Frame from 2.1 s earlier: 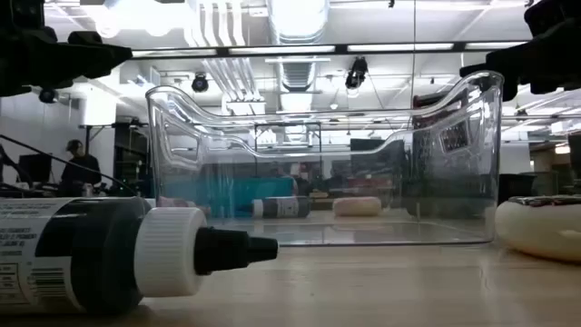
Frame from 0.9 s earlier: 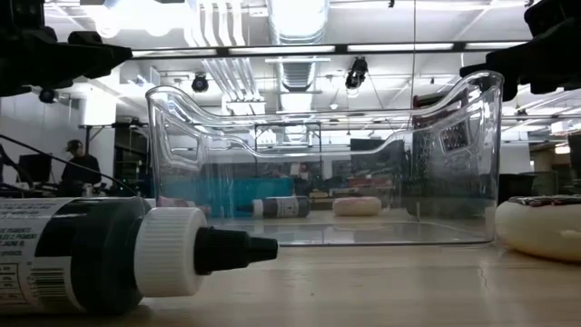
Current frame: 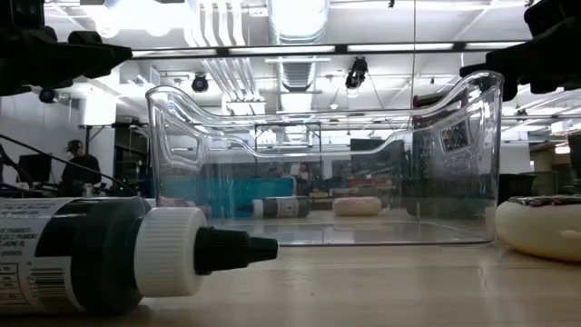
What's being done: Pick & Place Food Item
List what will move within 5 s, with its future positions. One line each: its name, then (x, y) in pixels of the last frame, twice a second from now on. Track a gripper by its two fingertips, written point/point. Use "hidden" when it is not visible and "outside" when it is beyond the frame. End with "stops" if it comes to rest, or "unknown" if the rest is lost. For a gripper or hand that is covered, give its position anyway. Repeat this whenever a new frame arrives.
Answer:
robot's left gripper: (131, 52)/(113, 56) (132, 56)/(111, 50) (132, 60)/(110, 45) (133, 60)/(111, 46) (133, 60)/(111, 46) (133, 71)/(111, 58) (137, 76)/(115, 67) (138, 74)/(116, 64) (143, 72)/(126, 63) (148, 82)/(134, 74) (149, 86)/(135, 78)
robot's right gripper: (485, 59)/(461, 73) (485, 53)/(461, 72) (484, 43)/(460, 64) (478, 46)/(457, 68) (477, 50)/(457, 71) (455, 77)/(440, 91) (430, 79)/(420, 88) (419, 47)/(406, 58) (391, 49)/(382, 54) (393, 60)/(385, 64) (429, 61)/(417, 68)

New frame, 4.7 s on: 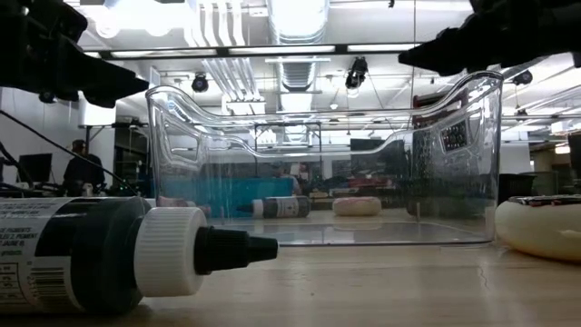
robot's left gripper: (149, 85)/(135, 78) (150, 86)/(136, 79) (153, 96)/(142, 89) (155, 100)/(144, 94) (160, 118)/(153, 112) (168, 125)/(161, 120) (171, 130)/(164, 125) (171, 130)/(165, 126) (171, 131)/(164, 126) (153, 138)/(144, 126) (167, 138)/(163, 126)
robot's right gripper: (409, 54)/(399, 59) (433, 71)/(422, 77) (434, 83)/(424, 89) (436, 89)/(425, 96) (436, 92)/(426, 99) (437, 94)/(426, 100) stops

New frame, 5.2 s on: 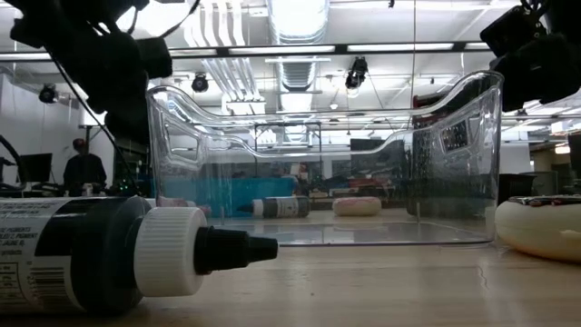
pink food coloring bottle: (172, 210) (172, 210) (172, 210) (172, 210) (172, 210) (172, 210) (173, 210) (174, 207) (177, 195) (180, 181) (204, 145)
robot's left gripper: (168, 153)/(166, 143) (153, 175)/(150, 160) (155, 198)/(156, 191) (157, 206)/(161, 201) (152, 220)/(155, 220) (154, 219)/(157, 219) (149, 226)/(151, 226) (151, 225)/(151, 226) (154, 223)/(154, 225) (180, 189)/(179, 190) (206, 153)/(206, 153)

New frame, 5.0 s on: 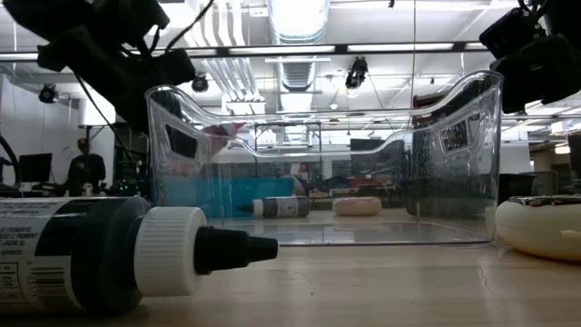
pink food coloring bottle: (203, 148) (215, 97) (221, 67) (235, 61) (249, 54) (261, 53) (272, 59) (276, 72) (272, 95) (268, 117) (264, 138)
robot's left gripper: (205, 155)/(205, 155) (222, 110)/(222, 108) (230, 79)/(229, 75) (231, 67)/(230, 63) (239, 63)/(235, 56) (281, 68)/(277, 61) (287, 77)/(283, 71) (284, 90)/(279, 85) (275, 109)/(268, 104) (264, 142)/(255, 138) (265, 158)/(254, 155)
robot's right gripper: (440, 105)/(430, 110) (432, 67)/(422, 76) (407, 44)/(398, 54) (337, 57)/(329, 67) (331, 63)/(324, 73) (371, 59)/(360, 69) (382, 67)/(372, 77) (381, 70)/(371, 80) (380, 72)/(371, 81) (380, 75)/(371, 84) (381, 80)/(372, 88)

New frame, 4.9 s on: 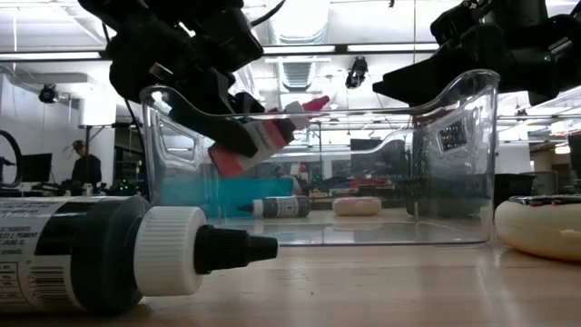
pink food coloring bottle: (263, 137) (268, 142) (290, 102) (319, 68) (306, 41) (319, 60) stops
robot's left gripper: (263, 156)/(253, 153) (266, 160)/(255, 157) (280, 123)/(269, 119) (331, 80)/(327, 74) (311, 53)/(308, 43) (330, 72)/(329, 64) (334, 71)/(333, 63) (334, 73)/(333, 64) stops
robot's right gripper: (381, 80)/(372, 88) (381, 80)/(372, 88) (374, 84)/(365, 91) (377, 82)/(367, 90) (387, 59)/(375, 70) (401, 13)/(383, 32) (368, 14)/(355, 33) outside/(334, 19) (328, 10)/(318, 30) (326, 19)/(320, 28) (327, 19)/(321, 28)

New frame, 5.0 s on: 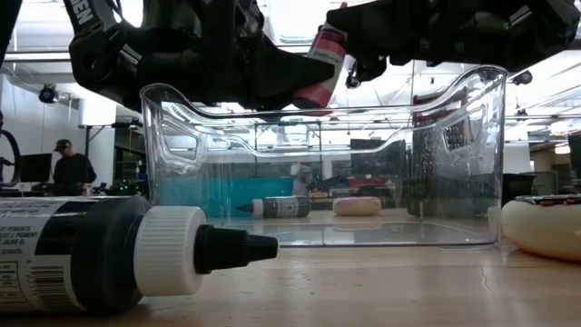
pink food coloring bottle: (322, 61) (323, 62) (322, 80) (323, 83) (336, 100) (366, 114) (371, 141) (363, 165) (361, 169) stops
robot's left gripper: (333, 76)/(332, 68) (333, 78)/(330, 68) (331, 93)/(328, 82) (331, 95)/(326, 81) (329, 71)/(307, 32) (296, 39)/(265, 1) (259, 26)/outside (249, 34)/(221, 2) stops
robot's right gripper: (327, 19)/(321, 28) (330, 21)/(323, 30) (331, 42)/(325, 50) (334, 46)/(327, 54) (339, 63)/(332, 71) (361, 72)/(353, 81) (356, 105)/(349, 112) (340, 126)/(334, 132) (343, 132)/(337, 138) (349, 134)/(338, 145) (338, 113)/(326, 126)

